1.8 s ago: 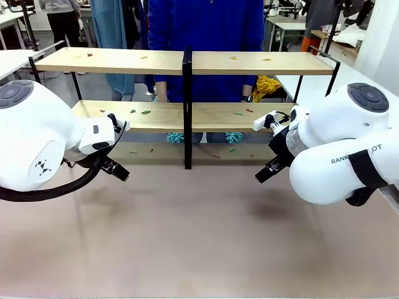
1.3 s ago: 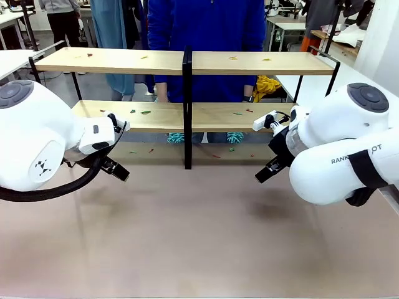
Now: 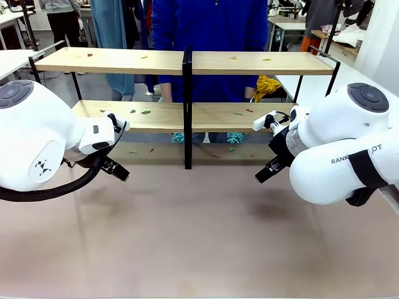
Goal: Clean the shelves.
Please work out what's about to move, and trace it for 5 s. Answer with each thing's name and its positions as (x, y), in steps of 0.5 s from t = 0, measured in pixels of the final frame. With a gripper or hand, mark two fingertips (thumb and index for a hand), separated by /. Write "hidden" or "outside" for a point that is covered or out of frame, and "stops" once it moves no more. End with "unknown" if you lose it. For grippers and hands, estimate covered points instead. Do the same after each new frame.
turquoise microfiber duster: (235, 128) (235, 128) (235, 128) (235, 128) (229, 120) (215, 102) (204, 31) (218, 3) (232, 3) (239, 9) (243, 16)
left gripper: (125, 181)/(127, 178) (117, 153)/(119, 150) (67, 95)/(65, 98) (88, 76)/(60, 86) (95, 60)/(50, 75) (85, 51)/(33, 65) (80, 33)/(23, 41) (89, 45)/(39, 45) (94, 57)/(46, 53) stops
right gripper: (257, 179)/(260, 182) (261, 159)/(263, 162) (291, 121)/(293, 123) (268, 114)/(294, 112) (254, 99)/(297, 96) (253, 72)/(303, 72) (251, 65)/(301, 67) (250, 66)/(300, 69) (250, 66)/(300, 70) (244, 62)/(296, 61) (235, 57)/(290, 50)
hand on the right: (241, 118)/(244, 129) (241, 118)/(244, 129) (241, 118)/(245, 129) (241, 118)/(245, 128) (237, 111)/(239, 120) (227, 93)/(226, 102) (210, 23)/(208, 36) (221, 1)/(215, 4) (237, 1)/(225, 2) (239, 4)/(226, 7) (237, 8)/(225, 13)

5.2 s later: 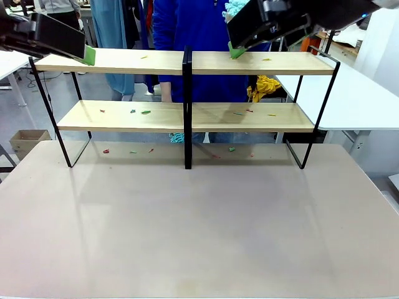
turquoise microfiber duster: (245, 19) (246, 20) (248, 21) (249, 23) (248, 24) (248, 25) (249, 24) (251, 23) (252, 22) stops
right gripper: (231, 55)/(287, 45) (245, 55)/(300, 50) (258, 56)/(312, 55) (269, 57)/(322, 59) (268, 58)/(322, 60) (278, 52)/(325, 60) (316, 24)/(333, 61) (290, 22)/(304, 58) (264, 19)/(276, 54) (262, 24)/(271, 49) (260, 29)/(267, 44)
hand on the right: (237, 9)/(224, 15) (237, 10)/(225, 15) (237, 11)/(225, 15) (237, 11)/(225, 16) (237, 12)/(225, 17) (237, 12)/(225, 18) (237, 12)/(225, 17) (239, 12)/(227, 17) (241, 11)/(229, 16) (242, 11)/(231, 16) (244, 11)/(233, 16)

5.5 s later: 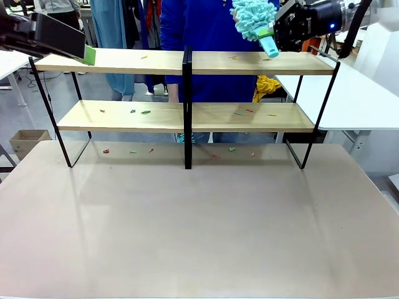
turquoise microfiber duster: (257, 22) (287, 18) (339, 14) (390, 11) hidden hidden hidden hidden (398, 49) (378, 58) (353, 85)
turquoise microfiber duster: (185, 127) (187, 127) (183, 131) (174, 137) (174, 137) (196, 131) (214, 124) (205, 122) (180, 123) (149, 124) (125, 126)
right gripper: (257, 34)/(263, 39) (292, 28)/(297, 32) (313, 24)/(318, 28) outside outside outside outside outside outside outside outside
hand on the left: (180, 117)/(176, 126) (182, 121)/(179, 131) (179, 128)/(174, 138) (173, 135)/(165, 142) (174, 135)/(166, 142) (190, 114)/(187, 121) (202, 99)/(199, 107) (197, 93)/(193, 100) (180, 94)/(176, 98) (163, 96)/(157, 99) (147, 98)/(140, 100)
hand on the right: (246, 11)/(234, 16) (254, 80)/(249, 89) (252, 127)/(253, 136) (241, 135)/(245, 142) (239, 135)/(244, 142) (215, 125)/(211, 136) (213, 111)/(212, 121) (220, 109)/(220, 118) (232, 114)/(234, 122) stops

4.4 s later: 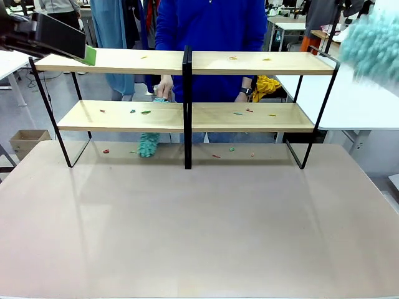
turquoise microfiber duster: (383, 53) (358, 80) (332, 107) (322, 118) (286, 110) (262, 118) (292, 124) (334, 129) (308, 122) (325, 129) (368, 36)
turquoise microfiber duster: (154, 123) (130, 126) (106, 128) (110, 123) (154, 120) (179, 124) hidden hidden (178, 139) (188, 130) (222, 62)
crumpled red scrap: (106, 151) hidden hidden (61, 153) stops
thin green scrap: (133, 153) hidden hidden (72, 149) stops
thin blue scrap: (238, 114) (238, 114) (238, 114) (238, 114) (238, 114) hidden hidden (328, 163) stops
dark red scrap: (249, 110) hidden hidden hidden hidden hidden hidden hidden (336, 147) hidden (336, 147)
yellow scrap: (272, 115) hidden hidden hidden hidden hidden hidden (321, 154) (321, 154) hidden (321, 154)
right gripper: outside outside (380, 125)/(381, 119) (364, 130)/(365, 124) (313, 126)/(317, 121) (284, 136)/(288, 132) (312, 144)/(317, 140) (352, 149)/(358, 147) (323, 140)/(327, 136) outside outside
hand on the left: (166, 95)/(160, 98) (150, 97)/(143, 100) (134, 99)/(126, 101) (137, 99)/(128, 101) (165, 101)/(158, 103) (181, 111)/(176, 117) (179, 124)/(175, 131) (175, 137)/(170, 144) (176, 134)/(172, 142) (184, 117)/(181, 125) (204, 57)/(203, 65)
hand on the right: (234, 115)/(236, 123) (234, 115)/(237, 123) (234, 115)/(237, 123) (234, 115)/(236, 123) (242, 120)/(244, 130) (250, 116)/(253, 126) (250, 125)/(253, 133) (247, 136)/(251, 143) (250, 131)/(249, 139) (252, 117)/(253, 126) (256, 114)/(257, 123)

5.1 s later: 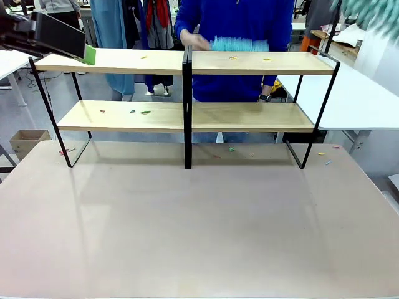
turquoise microfiber duster: (377, 12) hidden hidden hidden hidden hidden (380, 4) hidden hidden (377, 14) (334, 59)
turquoise microfiber duster: (229, 46) (215, 38) (242, 38) (273, 42) (290, 43) (301, 43) (290, 46) (241, 79) (191, 113) hidden hidden
yellow scrap: (267, 60) (267, 60) (267, 60) hidden hidden hidden (327, 158) stops
pink and yellow scrap: (233, 58) (233, 58) (256, 60) hidden hidden hidden (328, 166) stops
hand on the left: (208, 43)/(208, 50) (218, 20)/(221, 25) (240, 14)/(240, 23) (262, 21)/(257, 35) (272, 25)/(267, 39) (277, 26)/(274, 40) (266, 33)/(264, 45) (228, 64)/(225, 74) (189, 96)/(186, 104) (175, 122)/(172, 131) (175, 133)/(172, 141)
hand on the right: (257, 114)/(258, 123) (253, 114)/(254, 123) (256, 114)/(257, 123) (259, 114)/(261, 123) (261, 114)/(262, 123) (261, 115)/(262, 123) (260, 116)/(261, 124) (255, 120)/(254, 129) (251, 125)/(247, 133) (247, 131)/(246, 139) (247, 134)/(248, 142)

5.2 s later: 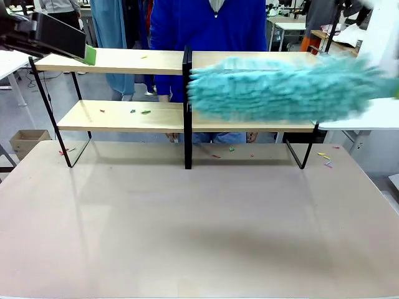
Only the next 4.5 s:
turquoise microfiber duster: (305, 89) (252, 113) (194, 129) (170, 125) (164, 122) (157, 116) (156, 114) (157, 112) (155, 116) (134, 116)
turquoise microfiber duster: hidden hidden (206, 111) (202, 125) (215, 128) (248, 130) (267, 129) (281, 128) (252, 117) (198, 123)
thin red scrap: (216, 156) hidden hidden (216, 156) hidden hidden hidden (312, 156) stops
small orange-red scrap: (252, 155) (252, 155) (252, 155) (252, 155) (252, 155) hidden hidden (303, 159) stops
right gripper: (397, 95)/(398, 88) (321, 120)/(323, 113) (240, 140)/(241, 135) (207, 140)/(210, 134) (196, 141)/(199, 136) (177, 140)/(182, 137) (169, 139)/(174, 136) (163, 138)/(168, 136) (161, 143)/(166, 142) (140, 142)/(146, 141)
hand on the left: (175, 133)/(171, 141) (191, 109)/(187, 116) (205, 90)/(201, 95) (205, 95)/(199, 101) (220, 99)/(215, 104) (245, 100)/(240, 106) (256, 100)/(251, 105) (263, 100)/(257, 104) (234, 100)/(227, 104) (190, 109)/(185, 116)
hand on the right: (247, 134)/(249, 141) (252, 123)/(253, 131) (257, 112)/(258, 121) (257, 109)/(258, 118) (257, 109)/(258, 118) (257, 109)/(258, 118) (258, 109)/(259, 118) (259, 110)/(260, 118) (259, 111)/(261, 120) (254, 123)/(253, 132)

